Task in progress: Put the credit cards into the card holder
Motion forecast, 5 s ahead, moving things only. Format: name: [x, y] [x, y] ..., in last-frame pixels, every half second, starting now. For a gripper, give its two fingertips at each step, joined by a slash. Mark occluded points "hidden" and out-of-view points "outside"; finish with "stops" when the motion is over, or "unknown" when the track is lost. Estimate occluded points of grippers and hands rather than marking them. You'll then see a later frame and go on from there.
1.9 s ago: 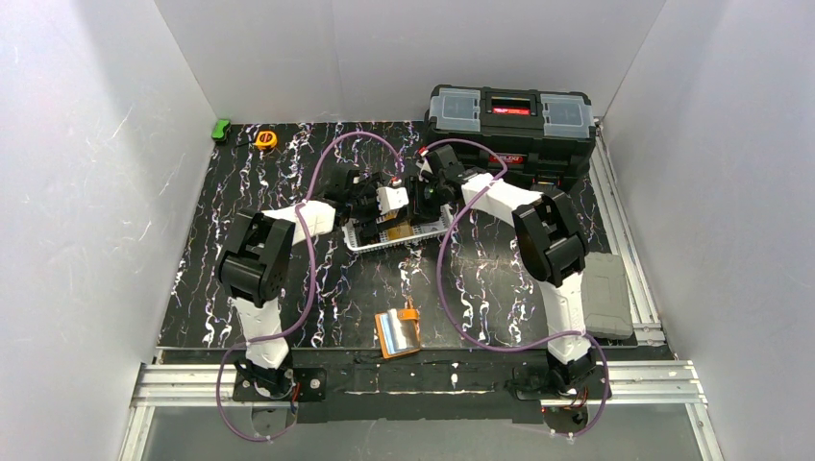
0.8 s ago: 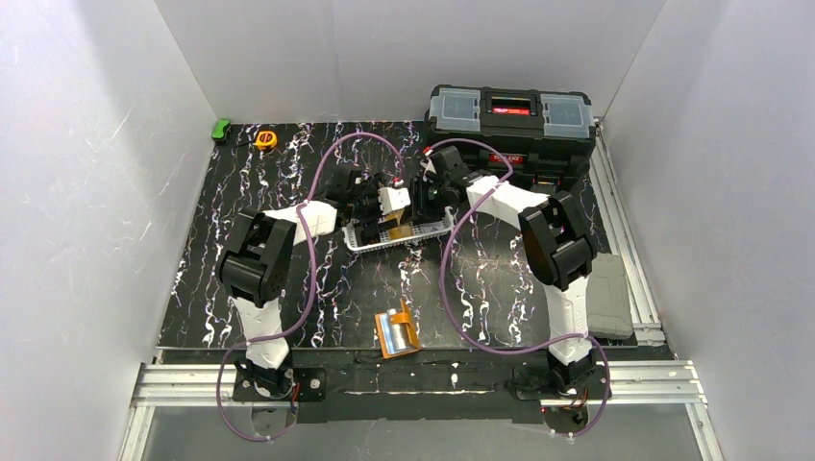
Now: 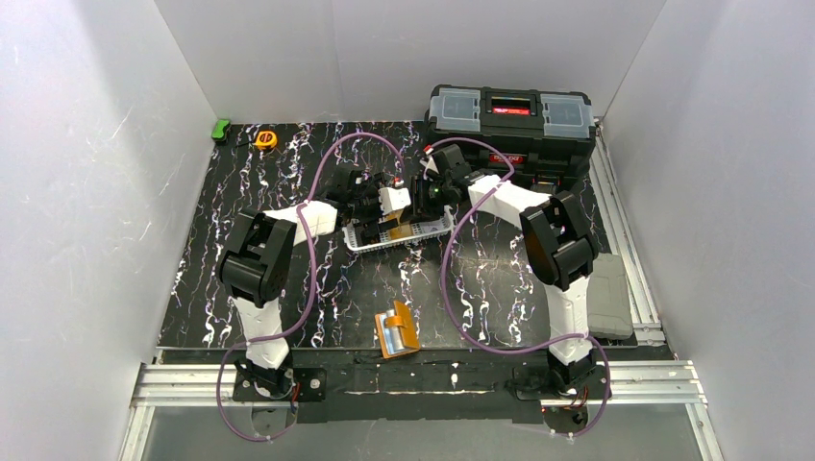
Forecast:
gold credit card: [400, 232] [400, 232] [399, 232] [399, 232] [400, 239] [402, 255] [404, 249] [406, 223] [402, 211] stops
left gripper: [396, 223]/[390, 211] [396, 223]/[390, 211] [397, 221]/[390, 210] [397, 220]/[391, 208] [382, 229]/[385, 214] [350, 252]/[373, 229] [347, 249]/[371, 229] [373, 220]/[381, 212] [380, 212]/[382, 208] stops
right gripper: [414, 223]/[411, 215] [413, 224]/[410, 216] [411, 226]/[409, 219] [409, 227]/[407, 221] [408, 237]/[406, 232] [408, 257]/[406, 252] [408, 254]/[405, 250] [407, 229]/[404, 225] [401, 215]/[398, 211] stops

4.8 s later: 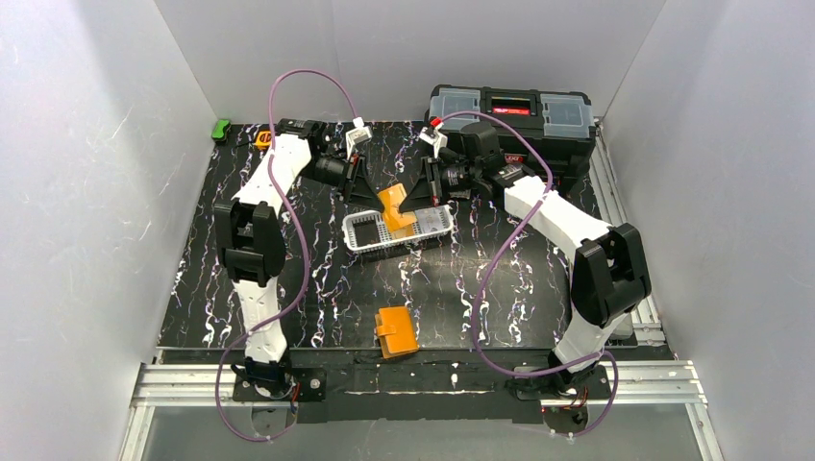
gold credit card: [401, 208] [401, 207] [406, 206] [411, 210] [415, 214] [421, 218] [430, 217] [438, 216] [426, 244] hidden hidden
orange credit card: [391, 208] [390, 206] [386, 202] [387, 204] [389, 208] [391, 211] [397, 217] [403, 223] stops
left gripper: [382, 210]/[385, 206] [381, 209]/[384, 205] [376, 203]/[379, 199] [377, 206]/[379, 202] [377, 210]/[380, 206] [379, 214]/[382, 210] [385, 223]/[389, 218] [388, 230]/[396, 225] [354, 242]/[381, 230] [330, 271]/[360, 244] [319, 289]/[350, 257]
right gripper: [400, 211]/[397, 208] [400, 210]/[397, 207] [407, 211]/[404, 207] [413, 214]/[411, 211] [419, 218]/[417, 214] [426, 220]/[423, 216] [433, 220]/[431, 216] [441, 219]/[438, 215] [430, 248]/[428, 243] [405, 309]/[402, 304] [377, 357]/[373, 352]

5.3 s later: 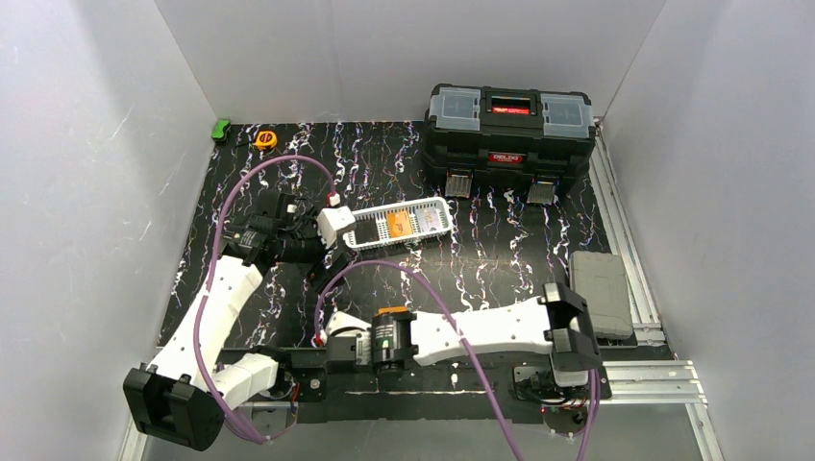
orange card holder: [396, 331] [396, 331] hidden hidden hidden [405, 303] [407, 303] [411, 303] [418, 303] [404, 299] [387, 293]
left gripper: [317, 290]/[350, 259] [320, 288]/[350, 255] [320, 291]/[350, 265] [320, 295]/[350, 277] [338, 298]/[362, 281] [377, 301]/[388, 277] [392, 304]/[404, 280] [403, 300]/[415, 273] [412, 297]/[415, 287] [394, 295]/[397, 290] [372, 293]/[376, 290]
right gripper: [362, 371]/[358, 365] [357, 375]/[353, 370] [365, 363]/[362, 358] [374, 350]/[371, 345] [395, 327]/[391, 322] [428, 293]/[426, 289] [429, 284]/[426, 280] [427, 282]/[423, 279] [439, 269]/[435, 265] [443, 272]/[440, 268] [447, 277]/[444, 273]

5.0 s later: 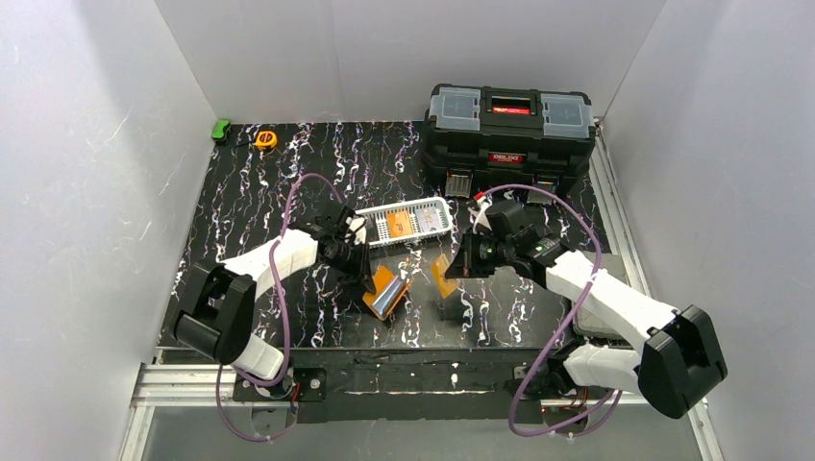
gold credit card: [443, 275] [429, 283] [418, 289] [418, 301] [422, 309] [422, 310] [421, 309] [422, 311] [421, 313] [417, 311] [412, 301]
right gripper: [447, 278]/[444, 274] [433, 284]/[430, 280] [422, 289]/[418, 285] [421, 300]/[417, 296] [424, 307]/[420, 303] [424, 308]/[421, 304] [423, 307]/[419, 303] [425, 309]/[421, 305] [425, 311]/[421, 307] [420, 310]/[417, 306] [416, 300]/[412, 296]

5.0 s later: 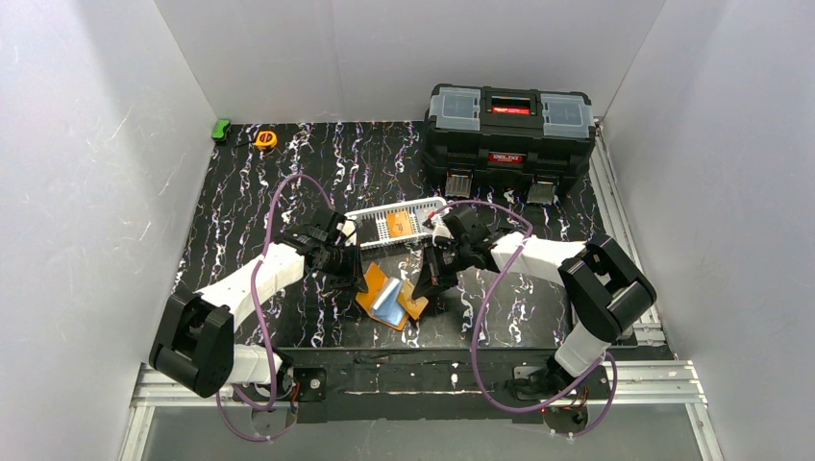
orange card holder: [385, 298] [387, 297] [386, 298] [383, 298] [377, 299] [372, 299] [383, 291] [399, 267] [403, 239] [408, 226] [413, 228]
gold credit card: [411, 301] [400, 288] [397, 291] [388, 289] [380, 291] [374, 293] [393, 291] [415, 273] [431, 244] [437, 230] [435, 233]
left gripper: [363, 293]/[367, 290] [364, 292]/[368, 289] [372, 293]/[376, 289] [370, 295]/[374, 291] [359, 299]/[364, 295] [352, 303]/[357, 299] [366, 292]/[371, 288] [384, 271]/[387, 266] [384, 251]/[386, 245] [386, 239]/[387, 234] [387, 238]/[389, 233]
right gripper: [415, 299]/[411, 295] [404, 290]/[400, 286] [399, 291]/[395, 287] [391, 288]/[387, 285] [384, 290]/[380, 286] [378, 293]/[374, 289] [395, 291]/[392, 286] [418, 275]/[416, 270] [435, 250]/[433, 245] [442, 237]/[440, 232] [439, 239]/[437, 234]

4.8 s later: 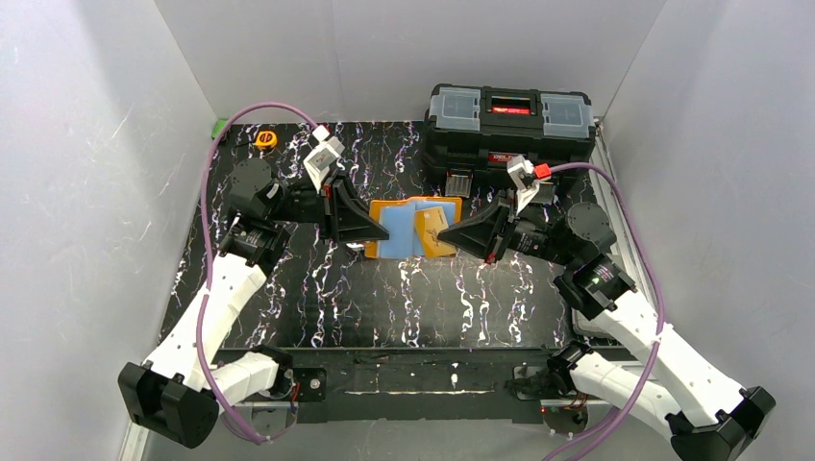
orange card holder: [413, 228] [415, 229] [417, 229] [418, 228] [417, 218] [415, 216] [416, 216] [420, 219] [421, 223] [418, 239] [415, 267]
gold credit card: [434, 232] [436, 235] [435, 235] [428, 230] [430, 222] [430, 217] [429, 218] [432, 220] [431, 224] [427, 242] [427, 275]
left gripper: [387, 238]/[388, 233] [388, 238]/[389, 233] [389, 238]/[390, 233] [391, 238]/[392, 233] [393, 230]/[395, 225] [397, 233]/[398, 227] [397, 234]/[399, 229] [398, 233]/[399, 228] [399, 236]/[400, 231] [402, 251]/[404, 246] [404, 276]/[406, 271]
right gripper: [438, 238]/[437, 233] [440, 241]/[438, 236] [439, 241]/[438, 236] [433, 236]/[432, 231] [434, 229]/[433, 224] [434, 224]/[433, 218] [433, 224]/[432, 219] [435, 227]/[434, 222] [435, 231]/[433, 226] [430, 249]/[429, 244] [429, 279]/[428, 274]

